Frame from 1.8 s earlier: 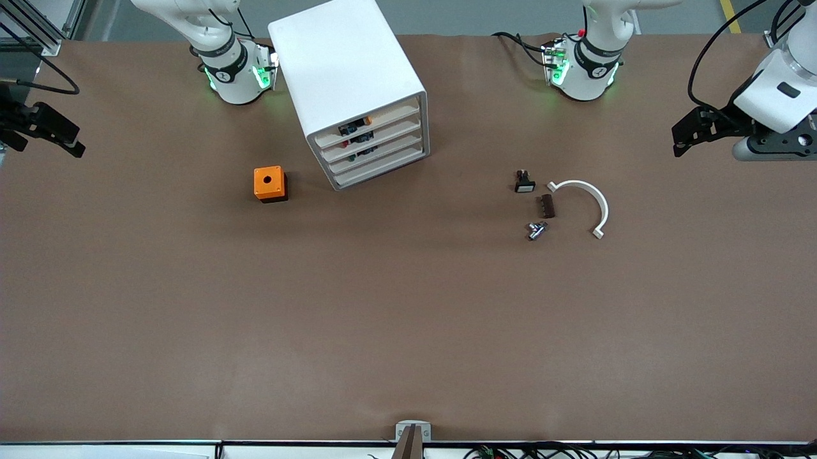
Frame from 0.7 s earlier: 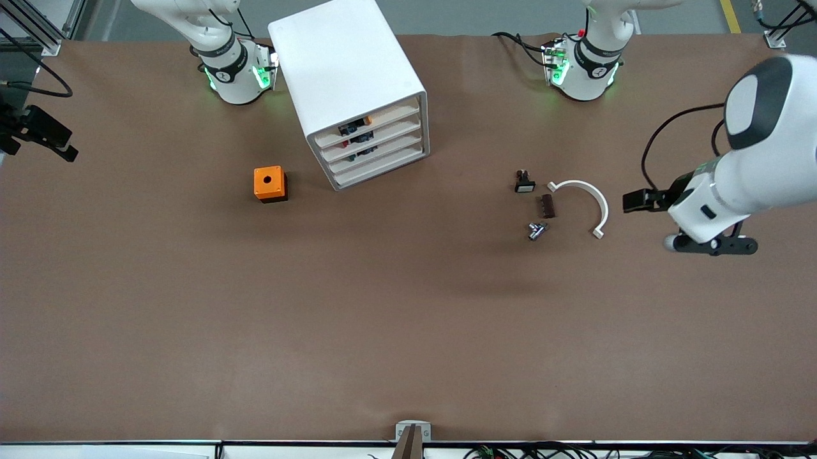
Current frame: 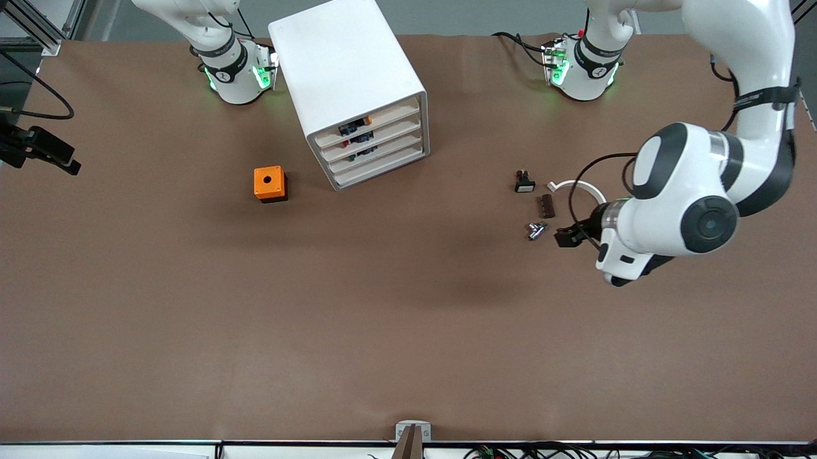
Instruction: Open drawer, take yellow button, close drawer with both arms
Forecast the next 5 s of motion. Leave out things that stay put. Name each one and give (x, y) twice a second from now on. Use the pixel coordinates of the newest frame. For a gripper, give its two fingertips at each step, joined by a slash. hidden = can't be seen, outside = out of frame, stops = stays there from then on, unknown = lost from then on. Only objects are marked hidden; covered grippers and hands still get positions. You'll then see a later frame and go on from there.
white drawer: (349, 78) (349, 78) (349, 78) (349, 78) (349, 78) (349, 78) (360, 105) (372, 132) stops
yellow button with black body: (355, 125) (355, 125) (355, 125) (355, 125) (355, 125) (355, 125) (367, 151) (379, 176) stops
robot's left gripper: (560, 232)/(596, 213) (490, 218)/(504, 182) (431, 181)/(429, 147) (399, 147)/(395, 125) (385, 129)/(382, 113) (382, 120)/(381, 116) (404, 163)/(403, 159) (412, 187)/(410, 172) (459, 228)/(453, 195) (502, 244)/(500, 204) (511, 241)/(525, 200)
robot's right gripper: (25, 164)/(77, 170) (33, 164)/(86, 165) (42, 168)/(93, 167) (58, 157)/(105, 168) (103, 152)/(140, 174) (127, 155)/(158, 183) (167, 162)/(195, 193) (236, 160)/(260, 194) (312, 159)/(328, 195) (361, 152)/(374, 186) (373, 163)/(385, 195)

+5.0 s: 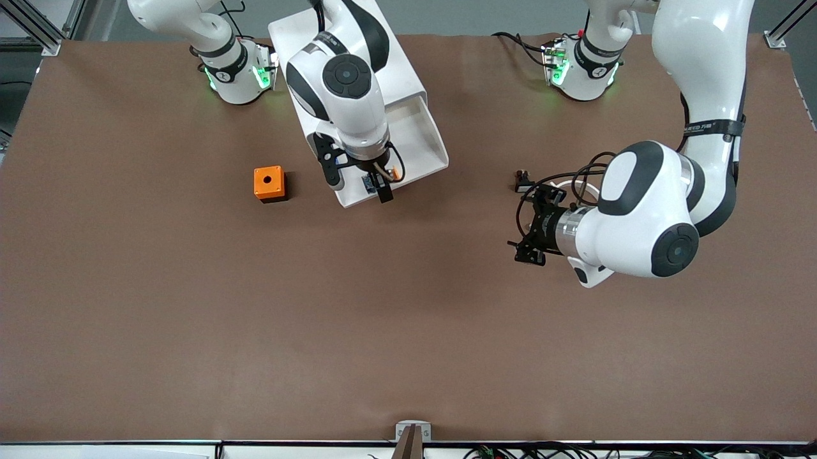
white drawer: (374, 136) (374, 136) (374, 136) (374, 136) (374, 136) (373, 134) (367, 121) (353, 88) (349, 78) stops
yellow button with black body: (380, 180) (380, 180) (373, 182) (316, 197) (260, 213) (205, 232) (161, 266) (170, 288) (177, 288) (188, 288) (188, 288)
robot's left gripper: (511, 241)/(524, 201) (510, 234)/(534, 200) (464, 216)/(495, 188) (439, 209)/(471, 185) (405, 210)/(441, 193) (386, 199)/(422, 190) (376, 185)/(412, 178) (362, 151)/(397, 143) (359, 142)/(393, 132) (409, 195)/(442, 176) (510, 246)/(549, 226)
robot's right gripper: (373, 163)/(385, 195) (376, 174)/(382, 191) (377, 174)/(383, 188) (361, 174)/(369, 187) (269, 202)/(283, 213) (192, 231)/(207, 238) (153, 268)/(168, 270) (164, 290)/(178, 290) (170, 289)/(185, 289) (165, 289)/(189, 289) (158, 287)/(191, 287)

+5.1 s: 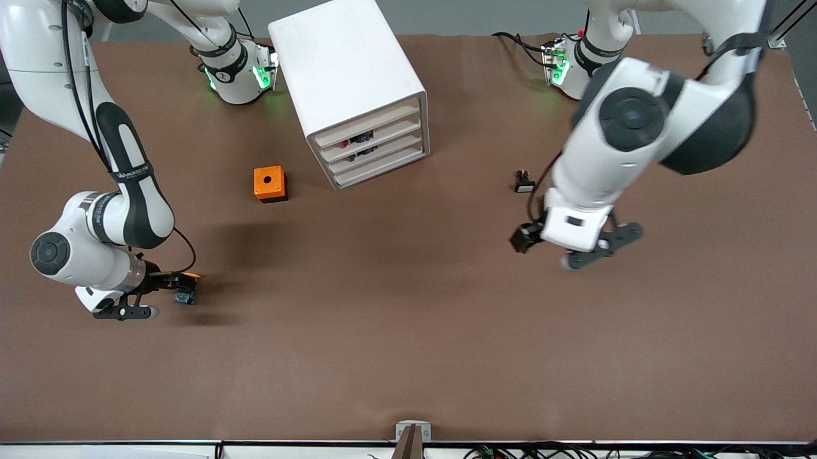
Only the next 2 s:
robot's left gripper: (523, 248)/(563, 229) (620, 242)/(667, 227) (636, 210)/(688, 197) (671, 176)/(724, 168) (662, 165)/(715, 160)
robot's right gripper: (158, 287)/(191, 287) (130, 281)/(167, 280) (84, 236)/(128, 240) (40, 179)/(90, 182) (32, 158)/(84, 163)

